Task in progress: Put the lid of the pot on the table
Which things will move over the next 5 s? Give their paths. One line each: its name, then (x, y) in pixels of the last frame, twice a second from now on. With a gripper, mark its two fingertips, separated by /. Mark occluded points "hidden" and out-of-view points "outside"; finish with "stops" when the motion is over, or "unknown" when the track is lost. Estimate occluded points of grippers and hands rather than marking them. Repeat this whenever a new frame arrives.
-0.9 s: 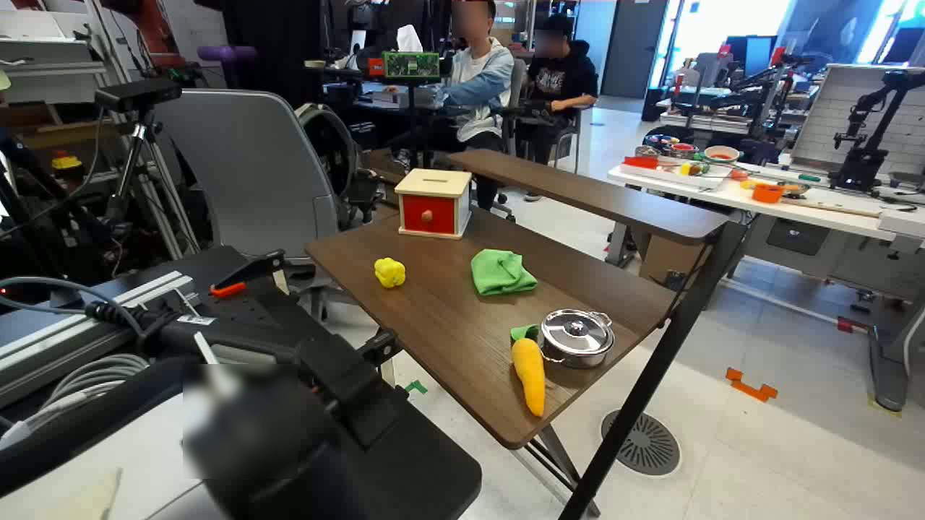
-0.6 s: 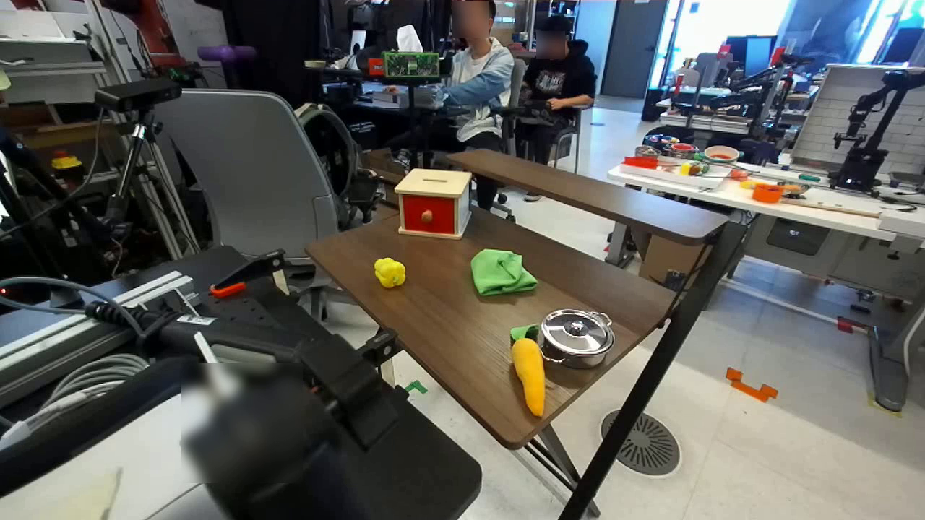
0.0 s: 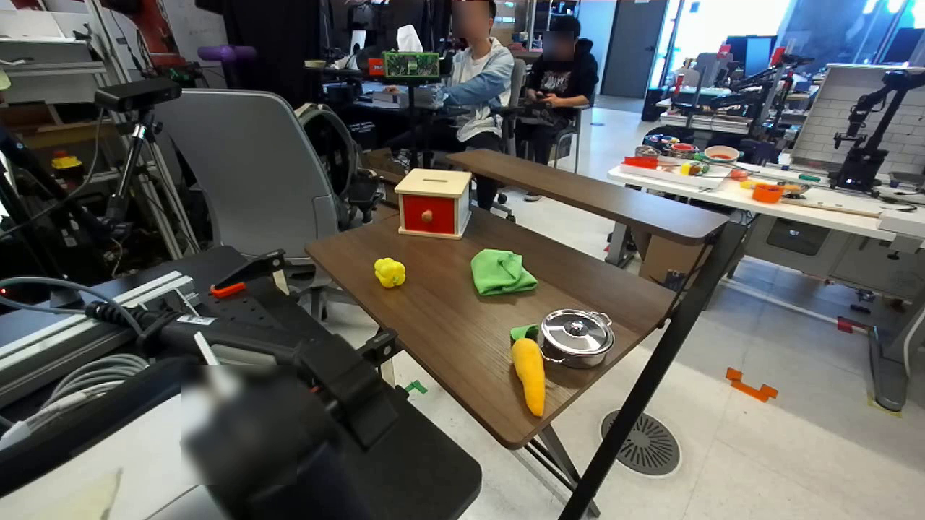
round steel pot lid: (577, 331) (577, 331) (577, 331) (577, 331) (577, 331) (577, 331) (577, 330) (572, 323) (551, 301) (530, 278) (490, 265)
gripper: (214, 7)/outside (286, 114)/(291, 92) (408, 236)/(413, 199) (522, 278)/(520, 242) (568, 297)/(566, 266) (577, 316)/(578, 286) (581, 332)/(582, 304) (584, 328)/(584, 317) (584, 325)/(585, 318) (578, 284)/(578, 277) (496, 266)/(495, 259)

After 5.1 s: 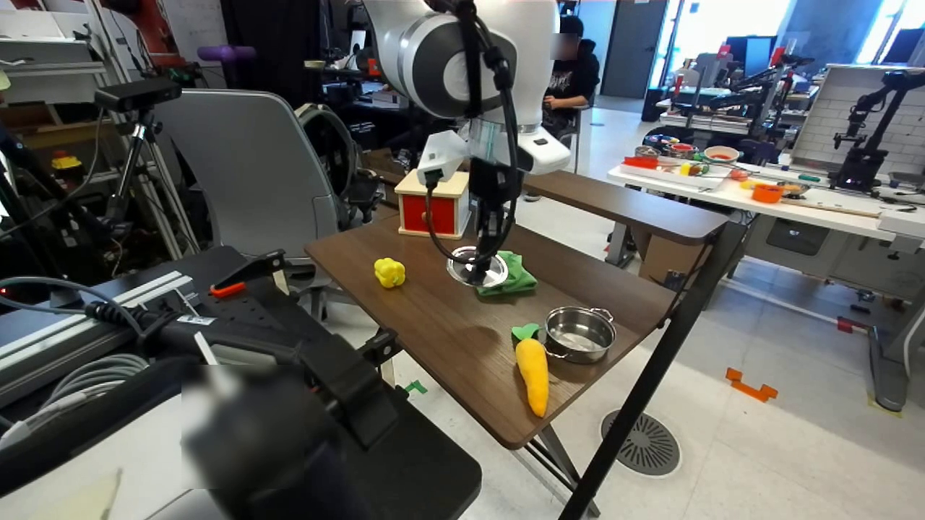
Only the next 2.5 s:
round steel pot lid: (477, 267) (433, 297) (429, 326) (442, 339) (458, 350) (468, 352)
gripper: (485, 268)/(485, 262) (438, 297)/(438, 291) (436, 327)/(436, 320) (447, 339)/(447, 332) (465, 350)/(465, 343) (477, 357)/(478, 336)

